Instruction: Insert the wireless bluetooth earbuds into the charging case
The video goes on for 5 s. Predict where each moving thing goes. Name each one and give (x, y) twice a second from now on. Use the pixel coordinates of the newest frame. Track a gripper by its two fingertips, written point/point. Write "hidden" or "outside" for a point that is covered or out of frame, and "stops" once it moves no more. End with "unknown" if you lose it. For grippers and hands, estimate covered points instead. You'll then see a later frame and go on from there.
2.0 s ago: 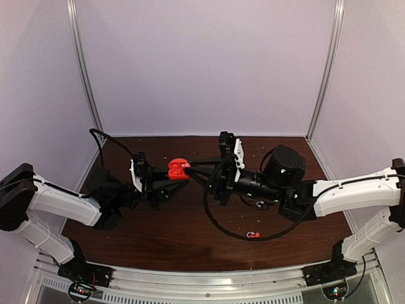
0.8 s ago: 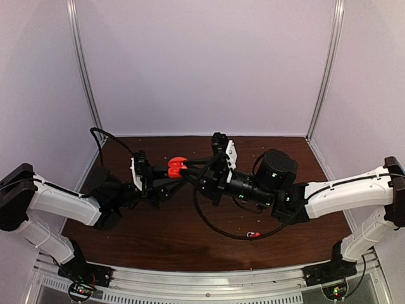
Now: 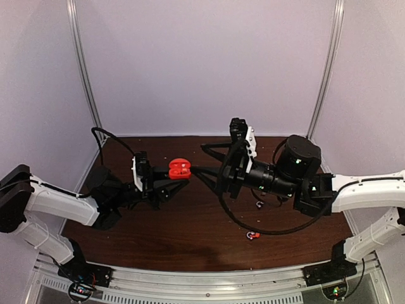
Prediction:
red earbud: (255, 235) (255, 235) hidden (255, 235) hidden (241, 231) (240, 232) (240, 232) (237, 232) (238, 232) (242, 230)
purple clip-on earbud: (251, 236) (251, 236) (251, 236) (250, 235) (244, 231) (239, 228) (239, 229) (239, 229) (234, 230) (234, 231) (238, 231)
right gripper: (190, 169)/(201, 146) (223, 197)/(230, 183) (250, 237)/(247, 230) (254, 239)/(252, 232) (248, 238)/(247, 230) (243, 241)/(242, 233) (243, 245)/(242, 236) (243, 236)/(241, 229) (241, 234)/(239, 227) (241, 233)/(239, 226) (243, 228)/(240, 221)

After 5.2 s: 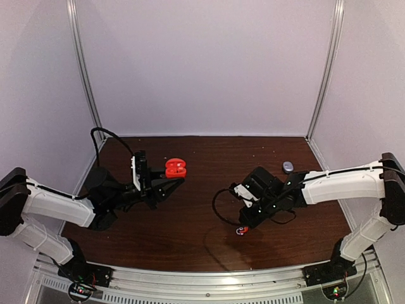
red earbud: (244, 229) (243, 230) (239, 228) (238, 228) (237, 228) hidden hidden (230, 225) hidden hidden hidden
right gripper: (244, 226)/(240, 219) (245, 230)/(242, 222) (242, 234)/(240, 225) (239, 231)/(237, 224) (237, 230)/(235, 223) (236, 233)/(234, 224) (235, 234)/(232, 225) (233, 234)/(231, 224) (235, 227)/(232, 221) (232, 226)/(229, 220) (230, 228)/(227, 222)

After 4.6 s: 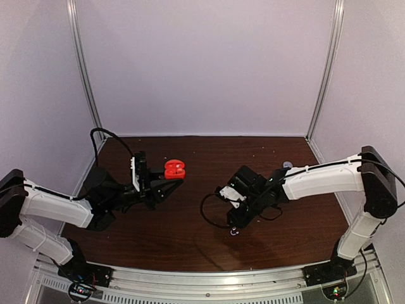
red charging case: (175, 170) (174, 170) (173, 170) (172, 171) (170, 173) (164, 170) (164, 170) (164, 170) (163, 172) stops
red earbud: (179, 171) (178, 171) (177, 171) (177, 172) (175, 174) (169, 171) (169, 170) (169, 171) (167, 173) stops
left gripper: (184, 181)/(176, 170) (182, 180)/(175, 170) (182, 180)/(174, 170) (181, 181)/(174, 171) (179, 183)/(172, 173) (174, 180)/(166, 170) (173, 180)/(166, 170) (173, 180)/(166, 170) (172, 182)/(164, 172) stops
right gripper: (231, 227)/(228, 221) (230, 228)/(227, 223) (232, 224)/(229, 220) (233, 224)/(230, 219) (231, 228)/(227, 223) (222, 227)/(219, 224) (221, 249)/(218, 246) (224, 260)/(221, 258) (226, 260)/(222, 259) (227, 261)/(224, 259) (222, 252)/(219, 250)

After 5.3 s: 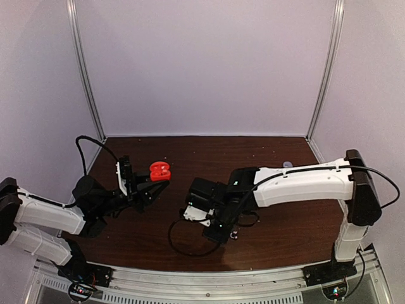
red charging case: (160, 172) (164, 170) (172, 165) (172, 162) (172, 162) (172, 162) (172, 161) (172, 162) (175, 165) (180, 170) (184, 175)
red earbud: (165, 172) (169, 170) (176, 165) hidden hidden hidden hidden hidden hidden hidden (188, 177)
red earbud: hidden (200, 194) (182, 153) (175, 153) (171, 155) (170, 158) (169, 160) (168, 163) (171, 167) (175, 171) (178, 175)
left gripper: (169, 182)/(161, 172) (174, 180)/(166, 170) (180, 174)/(173, 165) (180, 172)/(173, 163) (181, 171)/(174, 162) (181, 171)/(174, 162) (180, 171)/(173, 162) (180, 171)/(173, 163) (183, 175)/(177, 166) (187, 180)/(181, 171) (190, 186)/(184, 176)
right gripper: (218, 244)/(215, 241) (198, 199)/(200, 192) (179, 157)/(183, 151) (172, 156)/(177, 151) (169, 158)/(173, 153) (167, 160)/(172, 155) (166, 162)/(171, 157) (165, 165)/(173, 157) (171, 162)/(183, 145) (181, 168)/(191, 144) (188, 186)/(193, 161)

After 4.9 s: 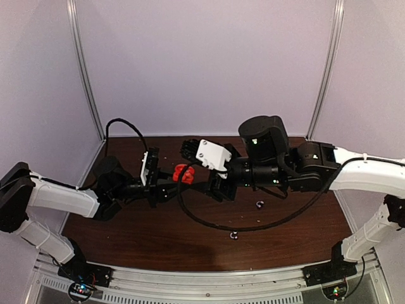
right gripper: (189, 186)/(193, 161) (186, 181)/(190, 158) (183, 179)/(188, 158) (182, 177)/(187, 157) (180, 177)/(186, 157) (179, 177)/(187, 156) (178, 177)/(187, 155) (178, 177)/(188, 155) (179, 178)/(189, 157) (182, 181)/(192, 157) (187, 184)/(195, 157)

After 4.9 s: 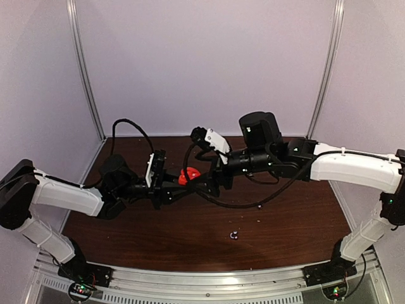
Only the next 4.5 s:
red charging case: (189, 177) (189, 176) (189, 177) (190, 176) (188, 172) (188, 173) (188, 175) (187, 175) (190, 171) (201, 159)
left gripper: (196, 188)/(190, 178) (197, 188)/(190, 177) (197, 188)/(190, 178) (197, 187)/(191, 177) (196, 180)/(189, 171) (195, 181)/(189, 172) (195, 184)/(188, 174) (194, 184)/(188, 174) (194, 188)/(188, 168) (183, 171)/(172, 152)
right gripper: (186, 184)/(195, 156) (190, 185)/(195, 160) (189, 190)/(194, 167) (189, 189)/(195, 167) (192, 196)/(195, 173) (194, 181)/(196, 165) (193, 172)/(196, 161) (189, 179)/(192, 168) (192, 175)/(196, 165) (202, 163)/(206, 155)

